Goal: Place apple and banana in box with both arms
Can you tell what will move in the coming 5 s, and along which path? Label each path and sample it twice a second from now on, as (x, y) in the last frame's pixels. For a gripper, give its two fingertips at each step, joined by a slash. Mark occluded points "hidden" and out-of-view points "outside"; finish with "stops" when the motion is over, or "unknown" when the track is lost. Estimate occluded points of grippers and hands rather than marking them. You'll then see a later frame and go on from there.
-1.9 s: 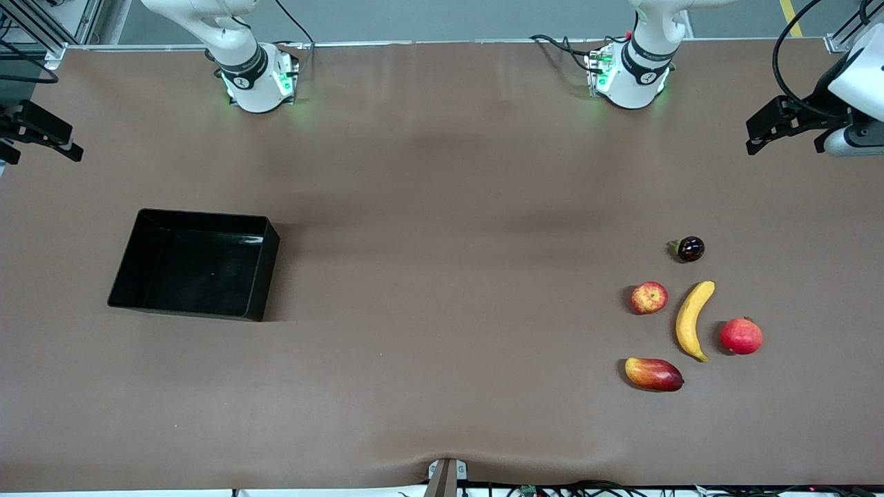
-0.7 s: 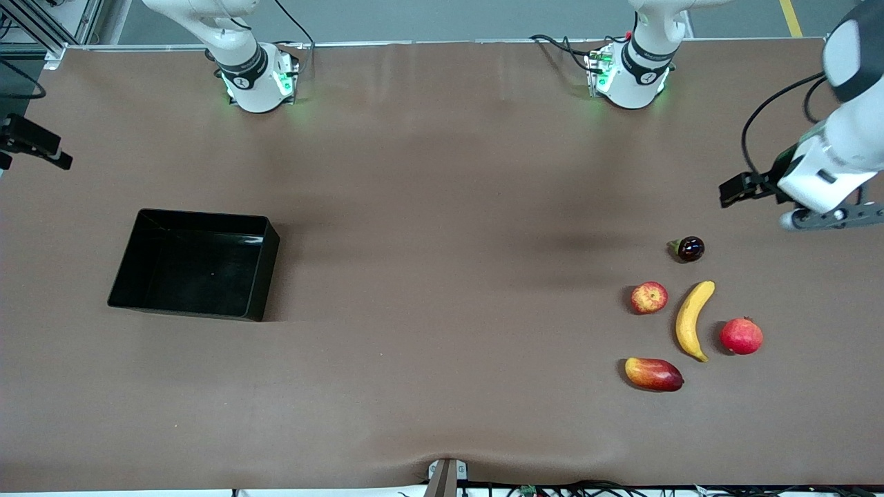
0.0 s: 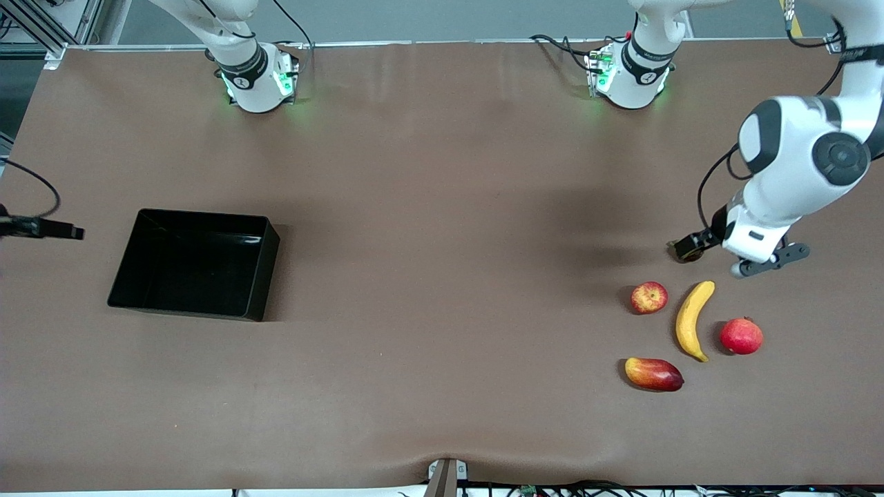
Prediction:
black box: (195, 264) (193, 263) (191, 263) (210, 260) (253, 254) (364, 232) (438, 223) (459, 226) stops
red-yellow apple: (649, 297) (649, 297) (649, 297) (649, 297) (650, 297) (653, 299) (665, 286) (650, 261) (590, 244) hidden hidden
robot's left gripper: (680, 256)/(717, 243) (660, 283)/(693, 269) (654, 292)/(687, 278) (643, 302)/(674, 288) (637, 308)/(666, 293) (641, 309)/(664, 298) (658, 298)/(683, 285) (645, 271)/(674, 259) (558, 247)/(584, 231) (498, 232)/(522, 216) (482, 226)/(505, 211)
robot's right gripper: (38, 231)/(81, 234) (92, 265)/(126, 269) (110, 265)/(125, 263) (123, 260)/(125, 259) (177, 255)/(179, 255) (298, 237)/(300, 237) (373, 226)/(375, 226) (384, 229)/(398, 229) (302, 220)/(343, 225) (178, 243)/(221, 246) (73, 204)/(127, 207)

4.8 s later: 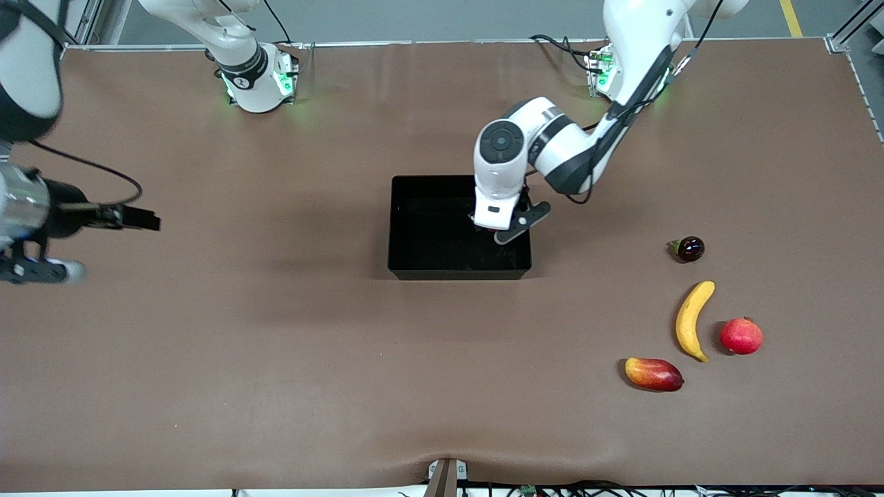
robot's left gripper: (485, 226)/(508, 210) (481, 225)/(503, 210) (478, 224)/(499, 207) (470, 226)/(496, 203) (488, 231)/(519, 205) (570, 268)/(611, 250) (634, 279)/(679, 275) (676, 301)/(718, 306) (672, 313)/(712, 322) (675, 313)/(705, 321) (686, 317)/(701, 322)
robot's right gripper: (106, 222)/(157, 224) (31, 162)/(91, 166) (41, 160)/(101, 158) (22, 161)/(81, 158) (22, 161)/(82, 158) (23, 161)/(83, 157) (20, 161)/(80, 158) stops

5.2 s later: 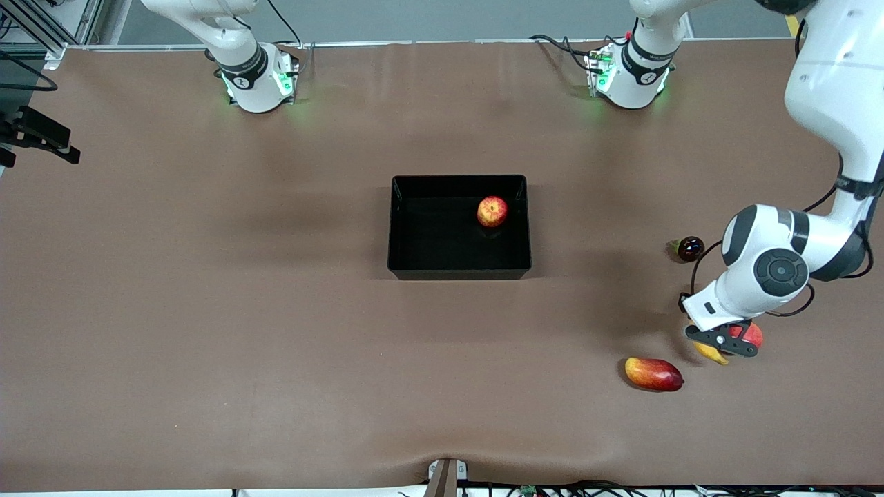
yellow banana: (704, 329) (680, 303) (589, 264) (495, 226) (458, 220) (442, 222) (437, 225) stops
robot's left gripper: (692, 316)/(708, 320) (667, 284)/(685, 291) (571, 251)/(588, 255) (477, 218)/(493, 220) (441, 220)/(456, 220) (424, 226)/(438, 226) (419, 229)/(432, 228) (416, 231)/(439, 230) (417, 239)/(454, 234) (503, 238)/(548, 222) (626, 245)/(676, 223)

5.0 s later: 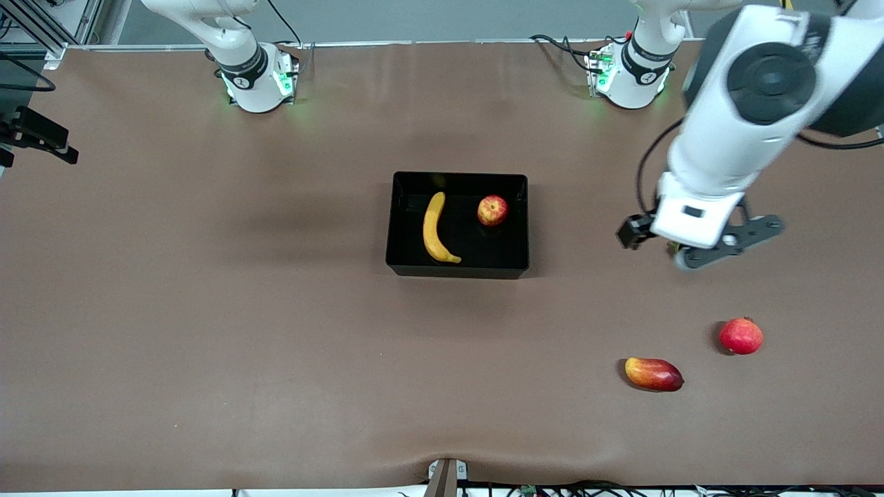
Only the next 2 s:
robot's left gripper: (634, 245)/(684, 224) (721, 234)/(779, 220) (767, 195)/(827, 187) (752, 182)/(813, 177) (745, 168)/(804, 164)

